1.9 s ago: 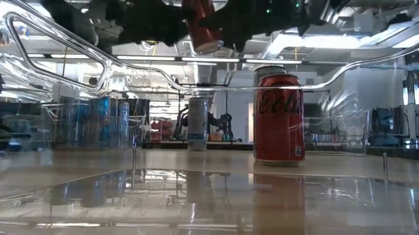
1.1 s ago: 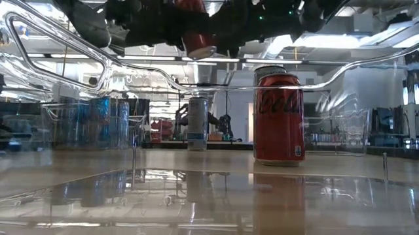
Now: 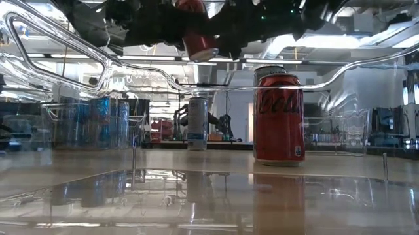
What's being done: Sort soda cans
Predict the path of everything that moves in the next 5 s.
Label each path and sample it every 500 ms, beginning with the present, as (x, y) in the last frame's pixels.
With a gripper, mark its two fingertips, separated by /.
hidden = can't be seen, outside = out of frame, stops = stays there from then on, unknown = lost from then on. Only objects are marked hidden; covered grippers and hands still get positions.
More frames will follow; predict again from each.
red Coca-Cola can: (198, 29) (194, 44) (194, 48) (194, 52) (196, 51) (200, 41) (200, 38) (211, 37) (267, 48) (295, 72) (306, 104)
robot's left gripper: (212, 25)/(208, 15) (211, 39)/(207, 32) (212, 44)/(207, 38) (213, 47)/(208, 40) (213, 48)/(209, 41) (213, 47)/(211, 39) (213, 46)/(211, 38) (209, 60)/(209, 49) (186, 47)/(187, 37) stops
robot's right gripper: (197, 32)/(199, 49) (228, 54)/(233, 73) (210, 21)/(213, 38) (186, 28)/(190, 41) (186, 31)/(190, 41) (204, 19)/(208, 31) (203, 19)/(207, 31) (203, 11)/(209, 24) (257, 26)/(266, 35) (298, 74)/(310, 80) (301, 102)/(314, 107)

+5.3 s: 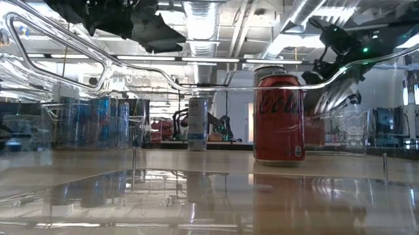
red Coca-Cola can: (280, 120) (280, 120) (280, 120) (280, 120) (280, 120) (280, 120) (279, 120) (278, 120) (282, 120) (290, 119) (295, 113)
robot's left gripper: (183, 46)/(187, 38) (183, 47)/(186, 38) (183, 48)/(186, 40) (186, 52)/(183, 42) (217, 63)/(212, 49) (239, 98)/(242, 88) (242, 96)/(244, 85) (244, 91)/(247, 78) (250, 90)/(255, 77) (258, 101)/(265, 88) (255, 106)/(263, 95)
robot's right gripper: (300, 109)/(314, 113) (293, 115)/(312, 120) (300, 80)/(317, 90) (299, 54)/(306, 73) (306, 65)/(306, 87) (303, 85)/(295, 101) (293, 84)/(285, 100) (281, 77)/(279, 99) (284, 77)/(280, 100) (285, 103)/(281, 119) (287, 95)/(283, 110)

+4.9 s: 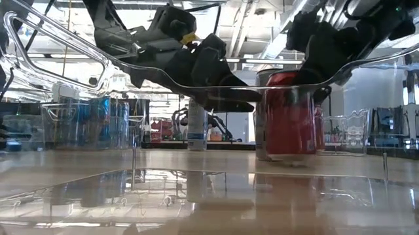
red Coca-Cola can: (291, 116) (311, 101) (316, 89) (301, 91) (291, 112) (285, 128) stops
robot's left gripper: (256, 105)/(264, 93) (248, 103)/(254, 94) (216, 83)/(221, 72) (199, 75)/(203, 62) (198, 77)/(203, 66) (198, 78)/(203, 66) (195, 71)/(199, 58) (140, 62)/(144, 51) (106, 70)/(102, 48) (91, 90)/(78, 62) (72, 99)/(57, 65)
robot's right gripper: (284, 97)/(281, 112) (316, 80)/(307, 96) (309, 70)/(311, 81) (290, 74)/(301, 80) (277, 102)/(289, 105) (271, 118)/(287, 121) (268, 95)/(286, 102) (273, 61)/(288, 71) (273, 55)/(287, 64) (271, 51)/(285, 59) (269, 44)/(282, 54)

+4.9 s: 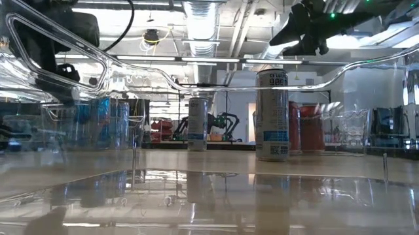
silver and blue Celsius can: hidden hidden hidden hidden hidden hidden hidden hidden hidden (1, 75) (51, 87)
robot's left gripper: (74, 101)/(59, 68) (75, 53)/(64, 8) (45, 27)/outside outside outside outside outside outside outside (11, 49)/(10, 41) (70, 44)/(74, 33)
robot's right gripper: (269, 44)/(282, 54) (268, 42)/(280, 53) (262, 51)/(272, 60) (261, 26)/(266, 40) (264, 20)/(266, 36) (264, 21)/(266, 37) (264, 21)/(267, 37) (264, 23)/(267, 39) (272, 12)/(274, 29) (286, 14)/(286, 32) (286, 14)/(286, 32)

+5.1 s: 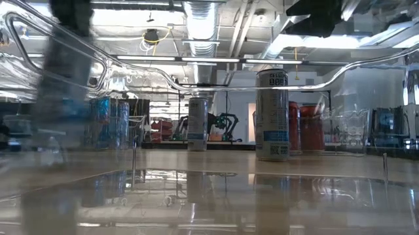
silver and blue Celsius can: (63, 90) (105, 101) (140, 109) (139, 108) (139, 108) (139, 108) (140, 108) (143, 99) (172, 22) (180, 27) (182, 57)
robot's left gripper: (84, 45)/(88, 33) (139, 51)/(145, 37) (156, 70)/(160, 60) (145, 62)/(151, 49) (139, 40)/(142, 25) (134, 61)/(140, 55) (141, 86)/(146, 81) (144, 84)/(147, 79) outside outside (196, 20)/outside
robot's right gripper: (286, 13)/(286, 32) (285, 12)/(286, 32) (274, 23)/(276, 41) (273, 22)/(276, 41) (278, 5)/(276, 29) outside/(276, 26) (279, 0)/(276, 26) (279, 0)/(276, 26) (281, 5)/(277, 29) stops

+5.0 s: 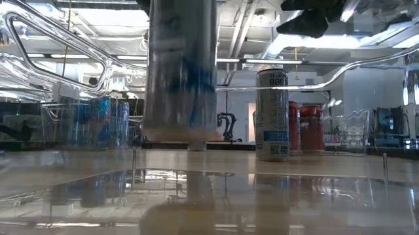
silver and blue Celsius can: (272, 115) (272, 115) (272, 115) (272, 115) (272, 115) (272, 115) (272, 115) (272, 110) (266, 54) (270, 23) (275, 7)
silver and blue Celsius can: (182, 57) (183, 65) (180, 72) (177, 78) (176, 82) stops
robot's left gripper: (196, 20)/outside (195, 33)/(189, 4) (195, 34)/(191, 3) (197, 34)/outside (196, 7)/outside outside outside (152, 9)/(166, 11) (127, 30)/(142, 30) (130, 13)/(144, 11) (132, 11)/(146, 8)
robot's right gripper: (281, 8)/(277, 30) (282, 10)/(278, 32) (283, 14)/(279, 36) (283, 13)/(279, 36) (268, 38)/(268, 50) (266, 56)/(267, 70) (266, 89)/(269, 97) (267, 84)/(268, 90) (264, 26)/(262, 42) outside outside

